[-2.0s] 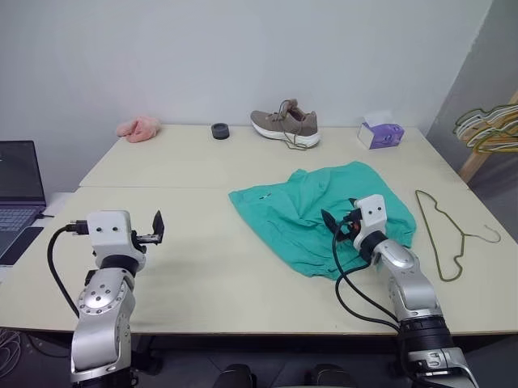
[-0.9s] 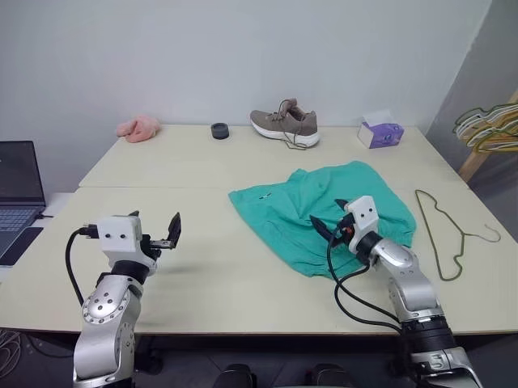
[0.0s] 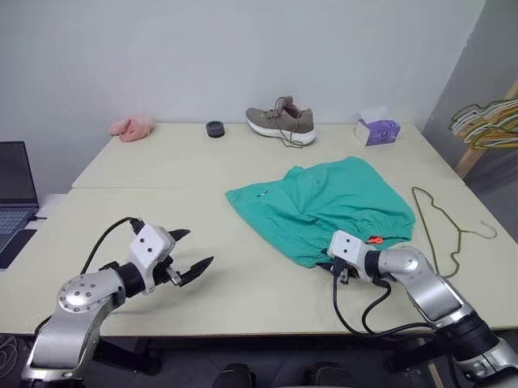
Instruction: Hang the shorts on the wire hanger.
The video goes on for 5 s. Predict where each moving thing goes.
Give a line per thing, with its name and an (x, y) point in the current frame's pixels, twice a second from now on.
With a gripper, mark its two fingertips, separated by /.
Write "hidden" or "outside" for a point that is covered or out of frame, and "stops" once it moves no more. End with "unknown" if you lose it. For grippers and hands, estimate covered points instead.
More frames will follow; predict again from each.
teal shorts: (324, 209) (320, 204) (306, 210) (300, 223) (302, 232) (288, 169) (258, 111) (256, 188) (255, 249) (255, 260) (253, 268)
green wire hanger: (444, 231) (439, 226) (418, 217) (408, 212) (410, 212) (417, 211) (418, 208) (423, 214) (427, 219) stops
left gripper: (191, 231)/(214, 256) (216, 209)/(232, 239) (233, 211)/(244, 241) (227, 251)/(229, 258) (232, 276)/(233, 280) (223, 170)/(224, 175) (170, 101)/(173, 106) (178, 228)/(179, 232) (184, 329)/(185, 332) (206, 298)/(208, 320) (230, 244)/(239, 277)
right gripper: (316, 264)/(321, 250) (322, 247)/(325, 239) (324, 243)/(326, 235) (340, 253)/(342, 246) (355, 234)/(356, 229) (330, 131)/(330, 127) (295, 79)/(295, 74) (312, 187)/(312, 182) (325, 272)/(325, 268) (327, 274)/(325, 247) (344, 241)/(355, 213)

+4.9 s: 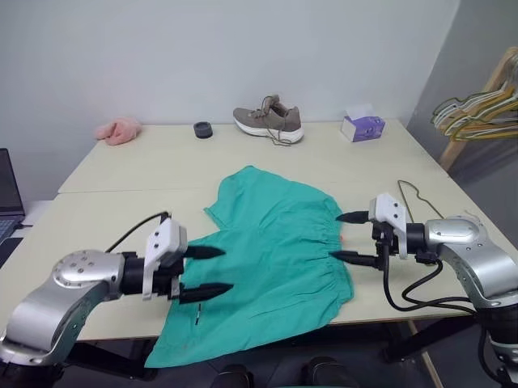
teal shorts: (255, 267) (248, 271) (244, 274) (241, 275) (238, 274) stops
green wire hanger: (432, 222) (417, 215) (409, 215) (396, 204) (357, 188) (292, 203) (281, 204) (270, 205) (267, 212) (273, 221) (276, 228)
left gripper: (226, 253)/(234, 285) (245, 216)/(255, 252) (250, 220)/(258, 258) (247, 216)/(255, 252) (221, 196)/(235, 222) (217, 215)/(227, 233) (223, 231)/(229, 244) (229, 247)/(232, 255) (232, 256)/(233, 260) (230, 251)/(230, 255) (227, 249)/(228, 254)
right gripper: (329, 253)/(335, 218) (390, 210)/(414, 202) (400, 226)/(412, 220) (404, 230)/(408, 226) (387, 207)/(390, 203) (335, 193)/(334, 189) (324, 199)/(323, 190) (314, 206)/(312, 192) (309, 222)/(308, 195) (311, 244)/(313, 216) (312, 256)/(315, 240)

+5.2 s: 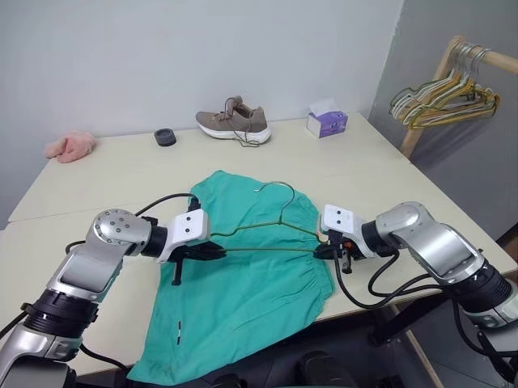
green wire hanger: (275, 230) (278, 224) (329, 208) (367, 229) (355, 238) (343, 231) (335, 222) (315, 214) (297, 199) (277, 216) (269, 220)
left gripper: (226, 251)/(227, 255) (231, 238)/(235, 260) (205, 215)/(217, 238) (211, 212)/(223, 238) (212, 213)/(224, 240) (205, 213)/(219, 240) (203, 212)/(217, 238) (203, 207)/(219, 233) (205, 188)/(221, 214) (225, 194)/(233, 227) (229, 213)/(235, 236)
right gripper: (312, 255)/(314, 251) (317, 255)/(318, 251) (355, 255)/(355, 251) (385, 285)/(387, 282) (377, 295)/(378, 292) (372, 285)/(373, 281) (357, 274)/(359, 270) (331, 263)/(331, 259) (330, 239)/(331, 236) (323, 238)/(325, 234) (316, 234)/(318, 230)

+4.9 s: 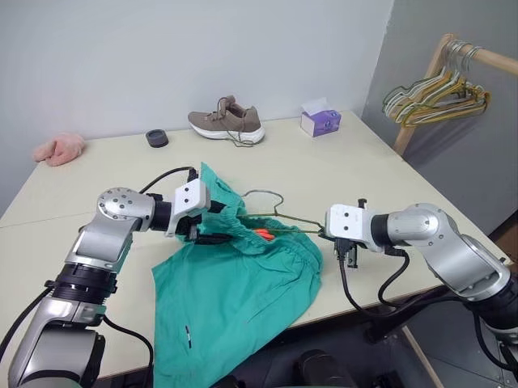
teal shorts: (230, 280) (229, 282) (229, 282) (228, 280) (233, 277) (256, 278) (257, 277) (260, 276) (264, 275) stops
green wire hanger: (270, 219) (266, 223) (267, 220) (266, 206) (260, 192) (257, 210) (256, 225) (259, 229) (265, 229) (270, 228) (276, 226)
left gripper: (227, 205)/(234, 238) (233, 233)/(236, 236) (231, 235)/(233, 238) (232, 226)/(234, 229) (226, 220)/(227, 223) (215, 238)/(216, 241) (208, 240)/(209, 244) (212, 241)/(213, 245) (222, 243)/(223, 247) (220, 236)/(224, 243) (211, 216)/(222, 232)
right gripper: (318, 234)/(320, 231) (329, 243)/(329, 231) (336, 264)/(340, 240) (295, 276)/(314, 252) (308, 252)/(311, 249) (325, 231)/(326, 228) (327, 232)/(328, 229) (322, 236)/(324, 225) (312, 245)/(317, 219) (306, 249)/(315, 227) (307, 245)/(312, 236)

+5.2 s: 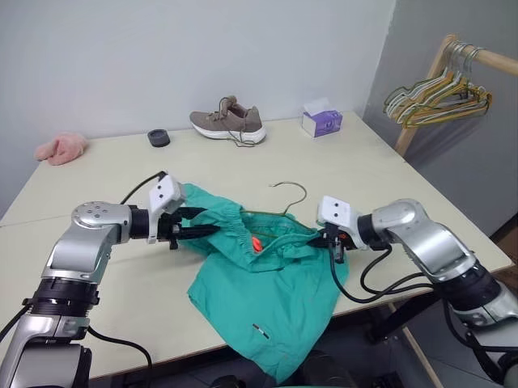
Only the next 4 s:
teal shorts: (265, 276) (286, 264) (366, 244) (451, 227) (491, 222) (494, 226) (499, 238) (500, 255) (490, 247)
green wire hanger: (278, 225) (329, 210) (433, 206) hidden hidden hidden hidden hidden hidden
left gripper: (208, 209)/(221, 229) (214, 197)/(223, 214) (277, 189)/(286, 219) (315, 181)/(325, 219) (334, 177)/(344, 220) (342, 182)/(348, 227) (339, 188)/(343, 234) (329, 190)/(334, 234) (324, 191)/(329, 234)
right gripper: (307, 243)/(312, 239) (345, 248)/(347, 244) (430, 247)/(432, 244) outside outside outside outside outside outside

